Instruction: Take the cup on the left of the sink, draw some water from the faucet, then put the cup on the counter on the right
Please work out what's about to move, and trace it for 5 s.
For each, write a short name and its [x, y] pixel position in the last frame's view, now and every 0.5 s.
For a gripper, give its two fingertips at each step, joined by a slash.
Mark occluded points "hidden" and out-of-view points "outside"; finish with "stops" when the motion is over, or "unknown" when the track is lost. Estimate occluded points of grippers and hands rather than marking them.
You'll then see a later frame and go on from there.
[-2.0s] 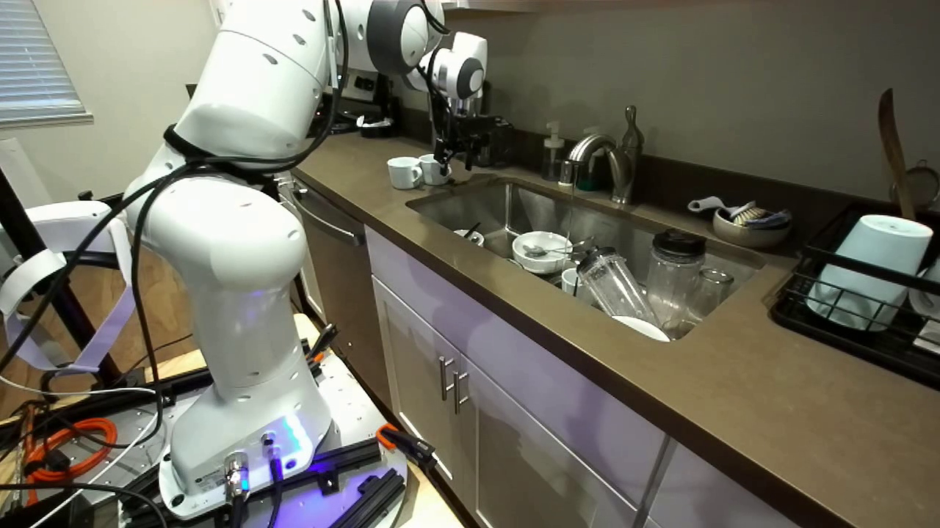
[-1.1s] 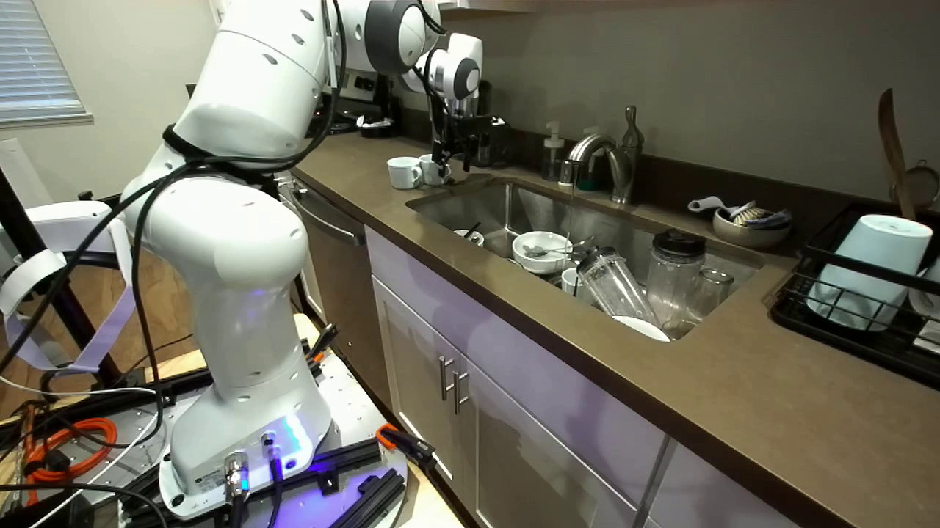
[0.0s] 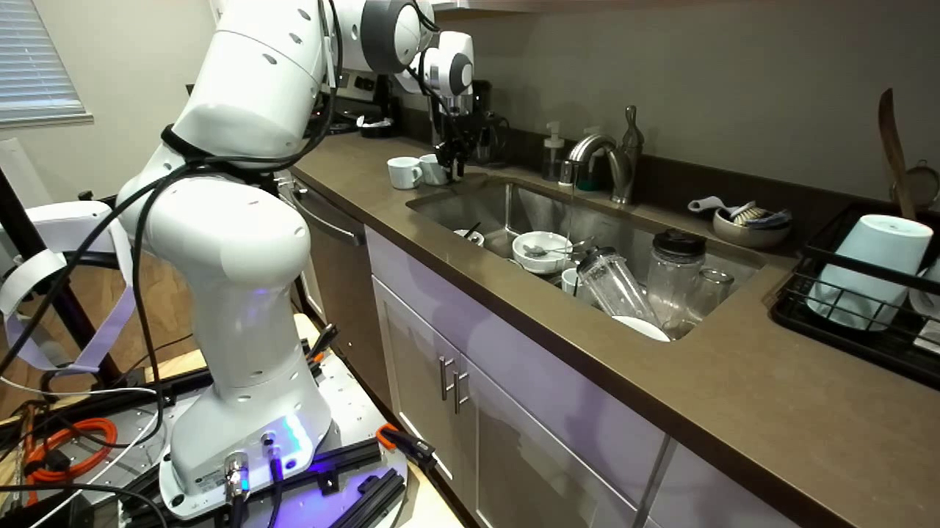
white ceramic cup: [435, 169] [435, 169] [435, 169] [437, 169] [440, 170] [446, 168] [451, 166] [465, 173] [499, 196] [531, 211] [546, 214]
gripper: [461, 176]/[451, 179] [464, 168]/[444, 174] [457, 171]/[443, 174] [451, 174]/[447, 175] [456, 173]/[452, 174] [472, 165]/[468, 166] [474, 166]/[469, 166] [470, 179]/[464, 179] [504, 206]/[497, 206] [532, 221]/[526, 220] [548, 222]/[542, 221]

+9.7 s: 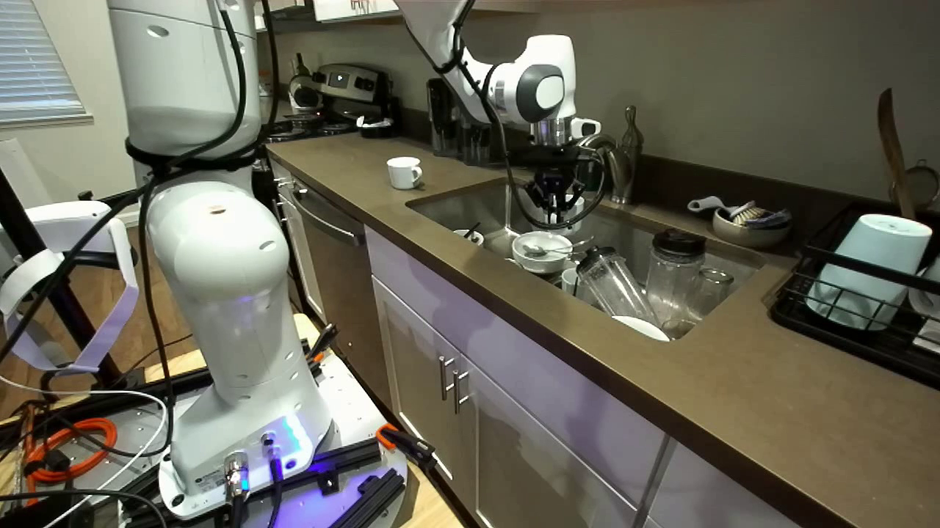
white ceramic cup: [557, 214] [557, 214] [556, 215] [556, 222] [562, 226] [602, 228] [645, 234] [677, 240] [692, 254] [707, 268] [727, 287]
gripper: [560, 225]/[553, 225] [560, 225]/[553, 225] [560, 225]/[553, 225] [556, 232]/[549, 231] [557, 236]/[551, 235] [589, 235]/[582, 233] [627, 243]/[621, 241] [649, 249]/[644, 246] [657, 257]/[652, 255] [669, 272]/[666, 269] [683, 292]/[681, 288]

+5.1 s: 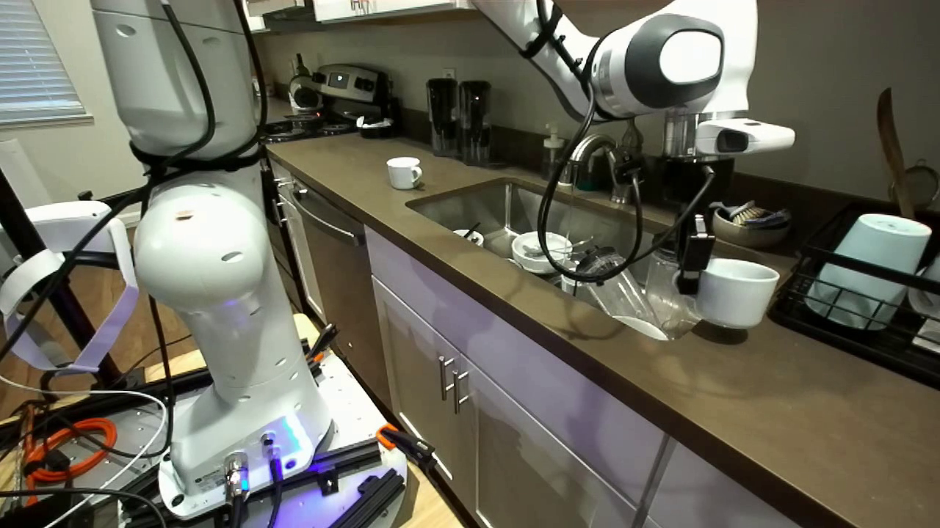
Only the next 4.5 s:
white ceramic cup: [733, 292] [749, 285] [757, 295] [772, 309] [790, 325] [808, 341] [838, 359] [849, 365] stops
gripper: [688, 294]/[687, 290] [704, 288]/[704, 283] [708, 295]/[708, 290] [717, 313]/[719, 308] [725, 329]/[727, 324] [752, 334]/[754, 329] [779, 350]/[782, 344] [791, 352]/[798, 336] [801, 324]/[812, 294] [760, 258]/[764, 231]

